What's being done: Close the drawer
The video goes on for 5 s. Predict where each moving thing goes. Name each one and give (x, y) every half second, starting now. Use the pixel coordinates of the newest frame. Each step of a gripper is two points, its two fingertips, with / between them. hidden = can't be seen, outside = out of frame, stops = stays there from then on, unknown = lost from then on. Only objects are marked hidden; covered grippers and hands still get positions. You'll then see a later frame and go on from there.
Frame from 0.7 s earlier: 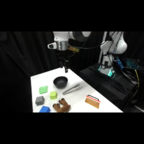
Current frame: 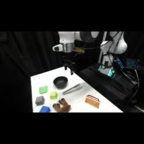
wooden drawer with red front and black handle: (92, 103) (92, 103) (92, 103) (92, 103) (92, 103) (92, 103) (92, 104) (90, 108) (88, 111) (87, 112) (87, 112)
gripper: (66, 69)/(72, 74) (74, 74)/(83, 78) (82, 80)/(91, 85) (86, 85)/(95, 89) (88, 91)/(98, 95) (86, 95)/(96, 98) (84, 98)/(94, 102) (83, 102)/(94, 106) (80, 104)/(92, 108) (77, 97)/(88, 102) (76, 80)/(87, 86)

